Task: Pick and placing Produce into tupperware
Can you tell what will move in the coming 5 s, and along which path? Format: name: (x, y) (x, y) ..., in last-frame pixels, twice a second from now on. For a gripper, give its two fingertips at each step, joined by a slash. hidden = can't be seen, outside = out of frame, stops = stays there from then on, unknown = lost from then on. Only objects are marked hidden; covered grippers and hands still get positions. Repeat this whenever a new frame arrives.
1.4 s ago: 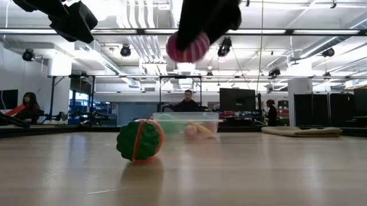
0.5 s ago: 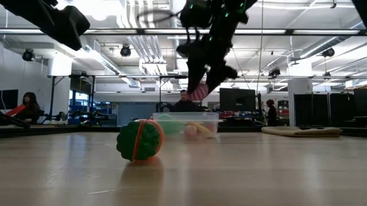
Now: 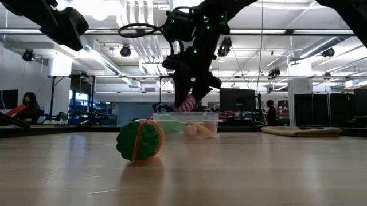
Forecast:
purple striped toy onion: (185, 104) (187, 111) (189, 118) (190, 124) stops
orange toy carrot with green top: (140, 140) (140, 140) (140, 140) (140, 140) (140, 140) (140, 140) (140, 140) (140, 140) (140, 140) (135, 139) (132, 135)
robot's left gripper: (79, 46)/(55, 27) (81, 46)/(58, 27) (80, 46)/(58, 27) (102, 54)/(110, 25) (141, 78)/(159, 60) (138, 83)/(164, 71) (152, 55)/(167, 49) (148, 82)/(186, 67) (120, 124)/(177, 113) (117, 137)/(170, 130) (118, 148)/(159, 143)
robot's right gripper: (179, 108)/(190, 110) (181, 103)/(195, 105) (210, 67)/(223, 73) (278, 62)/(293, 58) (318, 63)/(334, 59) (320, 70)/(331, 72) (322, 73)/(330, 73) (321, 73)/(328, 73) (321, 74)/(326, 73) stops

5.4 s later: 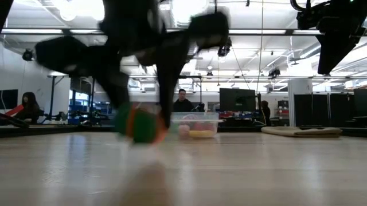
orange toy carrot with green top: (140, 123) (190, 25) (184, 85) (182, 105) (182, 115) stops
robot's left gripper: (135, 135)/(162, 131) (187, 34)/(201, 25) (183, 85)/(190, 83) (179, 105)/(185, 107) (179, 101)/(188, 100) outside outside (93, 2)/outside (96, 66)/(87, 49) (95, 87)/(88, 73) (95, 93)/(88, 80)
robot's right gripper: (320, 74)/(325, 73) (322, 75)/(327, 74) (317, 76)/(326, 75) (318, 76)/(328, 76) (320, 76)/(329, 75) outside outside outside/(302, 16) (313, 49)/(300, 65) (313, 57)/(300, 71) (313, 49)/(300, 64)

